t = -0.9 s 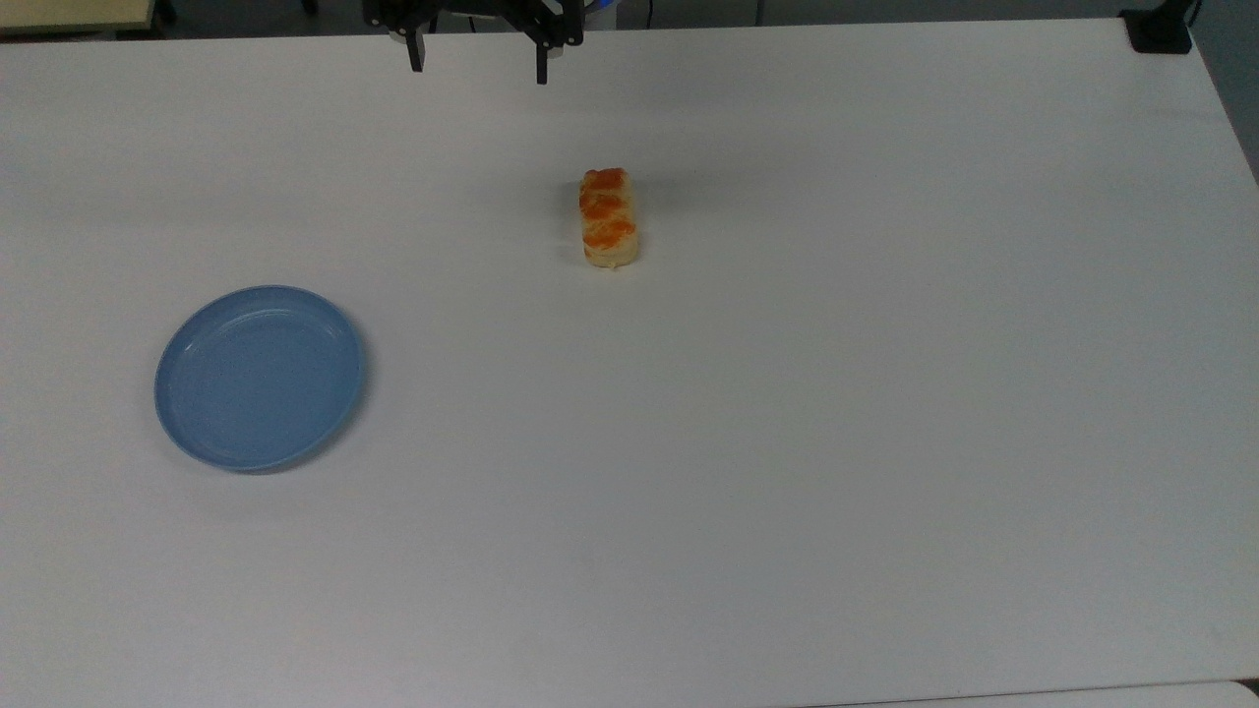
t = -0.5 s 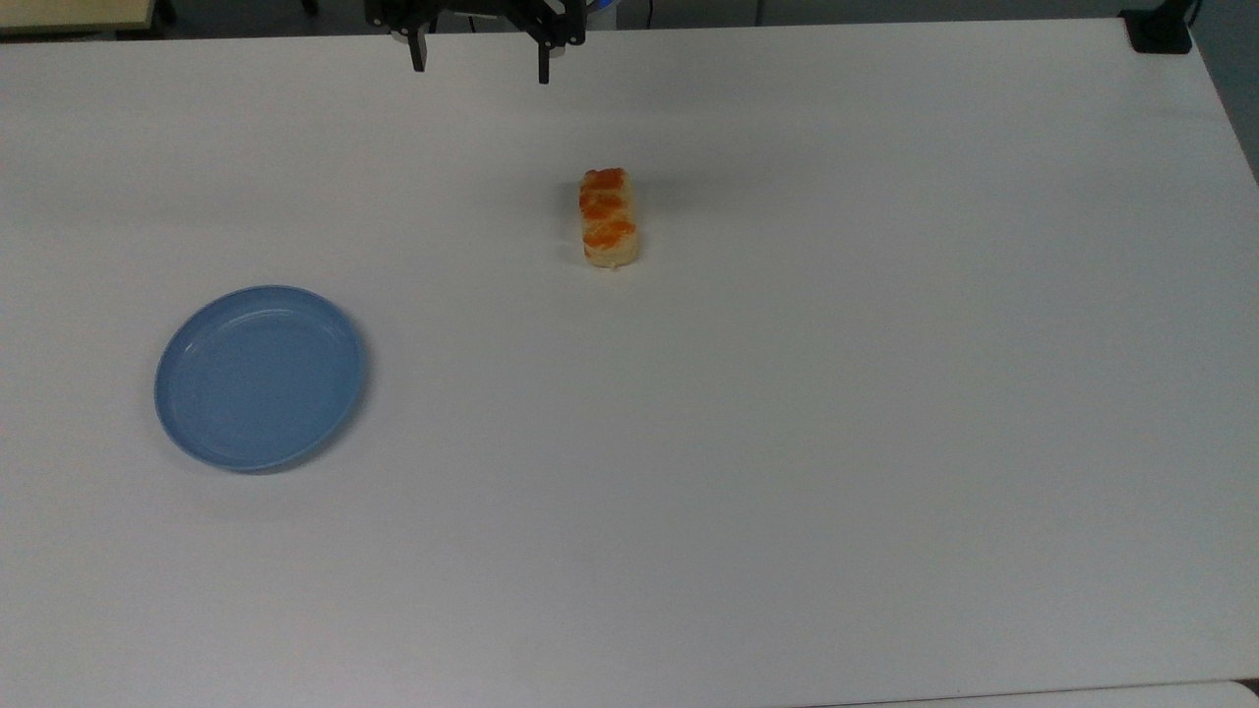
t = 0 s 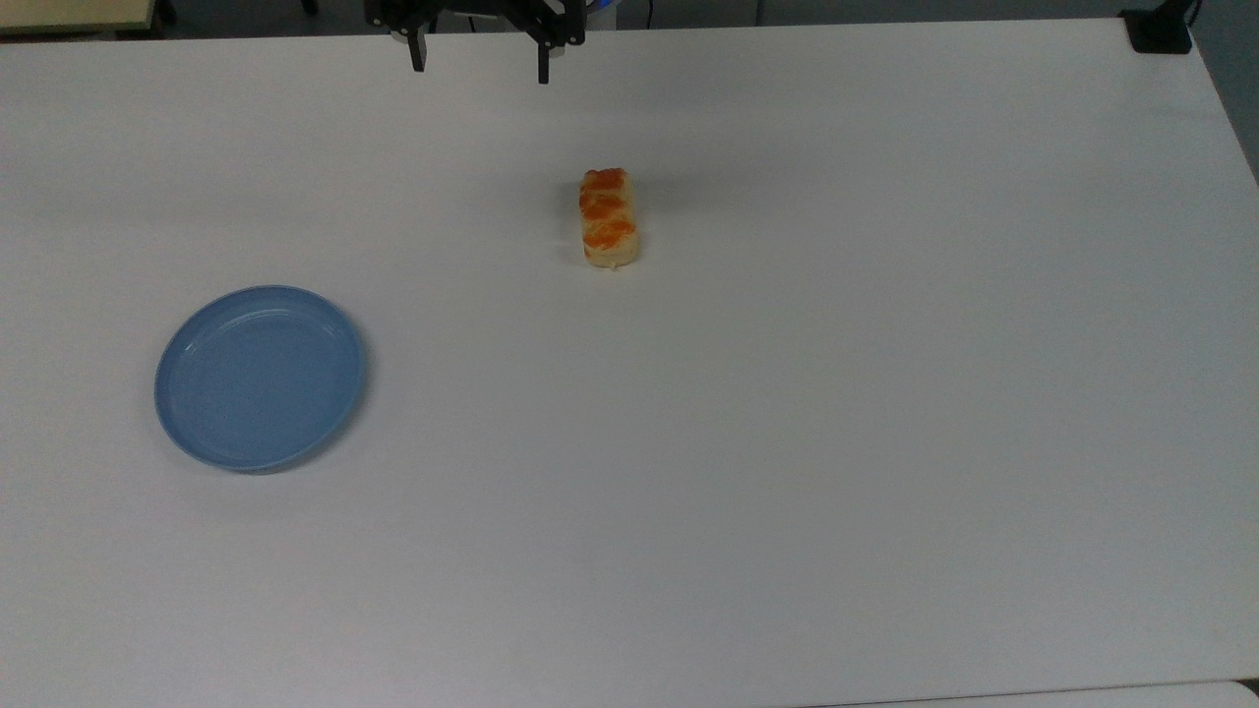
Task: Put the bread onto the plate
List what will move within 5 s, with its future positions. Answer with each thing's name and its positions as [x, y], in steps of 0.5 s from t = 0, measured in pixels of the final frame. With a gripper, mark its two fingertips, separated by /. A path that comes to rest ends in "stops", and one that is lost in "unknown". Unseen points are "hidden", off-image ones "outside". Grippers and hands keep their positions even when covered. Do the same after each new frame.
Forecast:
toasted bread loaf: [608, 218] [608, 218] [608, 218] [608, 218] [608, 218] [584, 220] [433, 251] [311, 296] [268, 343] [269, 368] [273, 377]
black two-finger gripper: [419, 71]/[543, 83] [492, 120]/[606, 122] [533, 182]/[633, 179] [558, 214]/[647, 212] [579, 219]/[637, 217] [561, 214]/[606, 218] [410, 241]/[456, 248] [287, 285]/[335, 293] [239, 335]/[294, 341] [238, 362]/[300, 368] [207, 371]/[310, 368]

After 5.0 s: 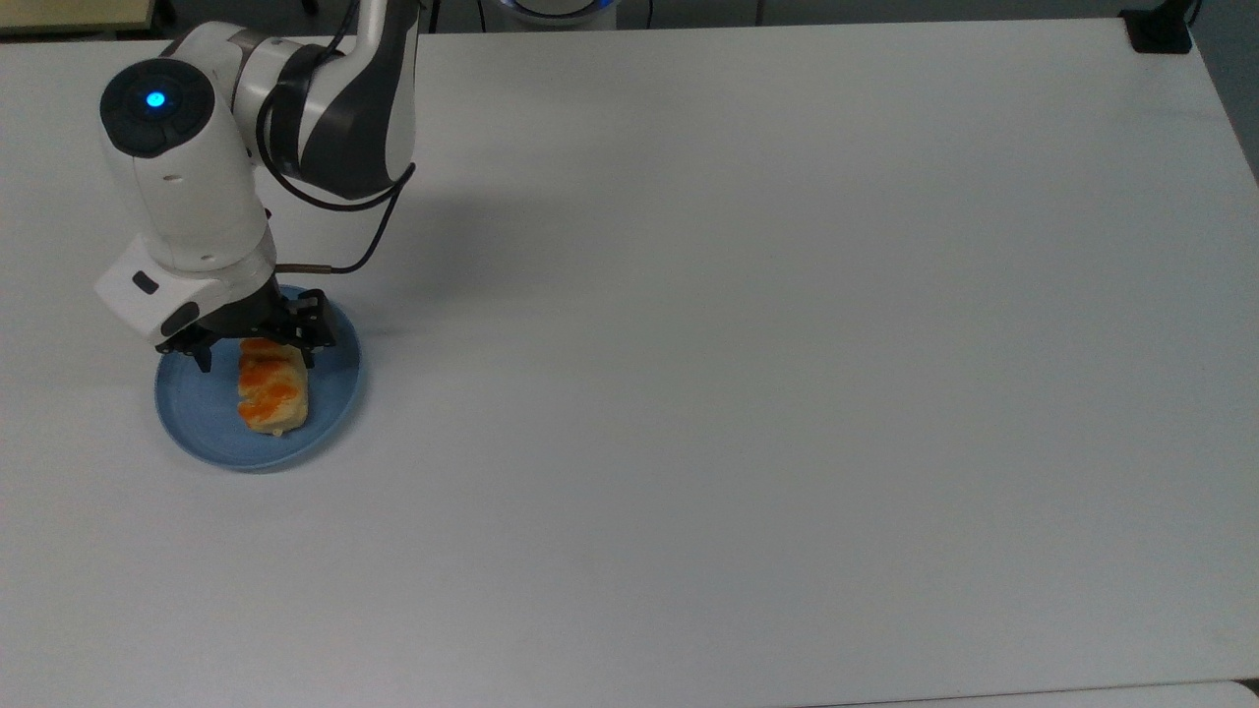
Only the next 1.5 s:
black two-finger gripper: [205, 372]/[311, 368] [230, 309]/[349, 320] [343, 169]/[467, 185] [409, 81]/[533, 92]

